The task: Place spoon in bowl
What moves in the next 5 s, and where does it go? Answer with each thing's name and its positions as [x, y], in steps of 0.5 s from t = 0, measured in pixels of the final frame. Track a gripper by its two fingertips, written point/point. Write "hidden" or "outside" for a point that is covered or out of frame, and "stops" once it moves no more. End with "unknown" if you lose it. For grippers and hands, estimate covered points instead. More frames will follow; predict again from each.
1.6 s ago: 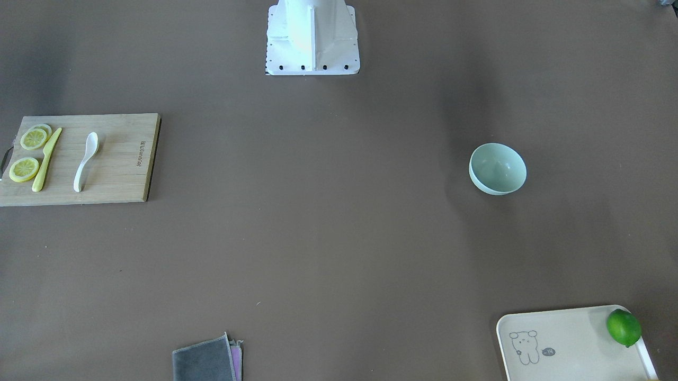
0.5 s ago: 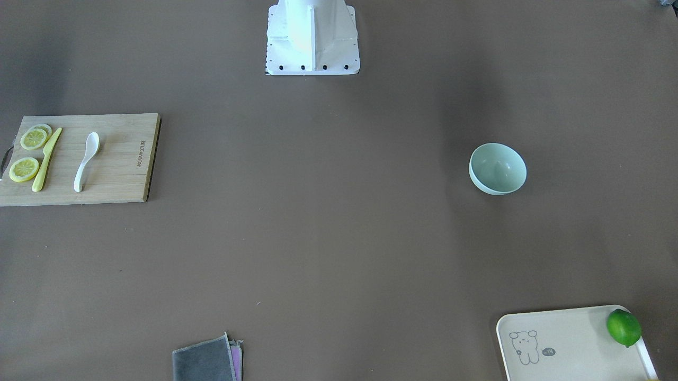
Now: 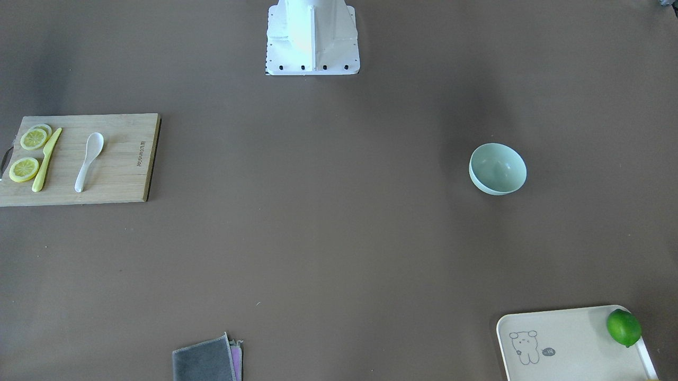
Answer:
pale green bowl: [498, 169] [498, 169] [498, 169] [498, 169] [498, 169] [480, 171] [431, 176] [382, 180] [352, 180] [331, 177] [310, 174]
robot's left gripper: outside outside outside/[640, 146] [596, 167]/[564, 159] [545, 178]/[517, 170] [521, 179]/[513, 177] [486, 186]/[484, 186] [400, 191]/[399, 191] [343, 178]/[341, 178] [359, 174]/[331, 170] [467, 170]/[431, 163]
robot's right gripper: outside outside [32, 143]/outside [73, 150]/[29, 156] [76, 150]/[32, 156] [77, 150]/[32, 157] [77, 150]/[32, 156] [78, 150]/[34, 156] [81, 150]/[37, 157] [83, 150]/[39, 158] [91, 149]/[48, 156]

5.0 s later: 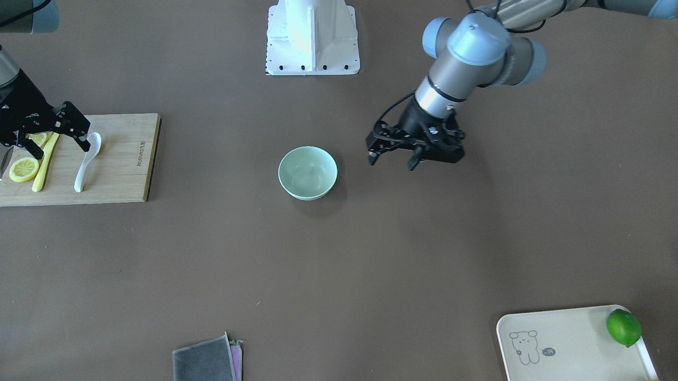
white spoon: [87, 160] [87, 160] [87, 160] [87, 160] [87, 160] [90, 160] [103, 160] [143, 159] [183, 157] [223, 164] [263, 174]
robot's left gripper: [479, 170]/[442, 163] [641, 174]/[600, 161] [672, 172]/[630, 158] stops
robot's right gripper: [91, 149]/[48, 156] [90, 151]/[48, 155] [96, 158]/[57, 159] [98, 166]/[65, 164] [99, 168]/[71, 166] [96, 169]/[80, 167] [100, 168]/[93, 167] [138, 166]/[131, 165] [223, 164]/[216, 162] [292, 177]/[285, 174] [305, 181]/[290, 175]

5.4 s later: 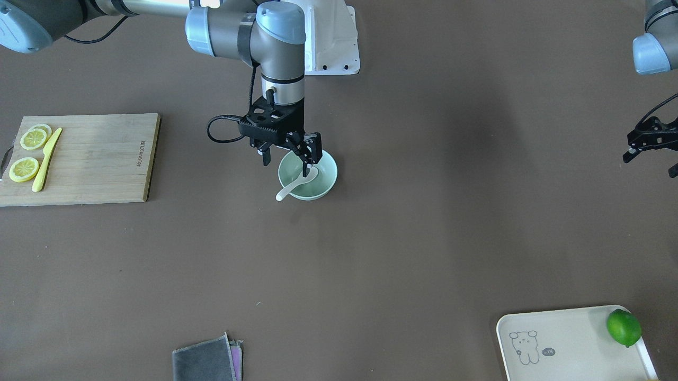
robot's left gripper: [671, 174]/[629, 160] outside/[642, 156] outside outside outside outside stops
robot's right gripper: [304, 175]/[269, 166] [217, 172]/[173, 171] [84, 173]/[32, 183] outside outside outside outside stops

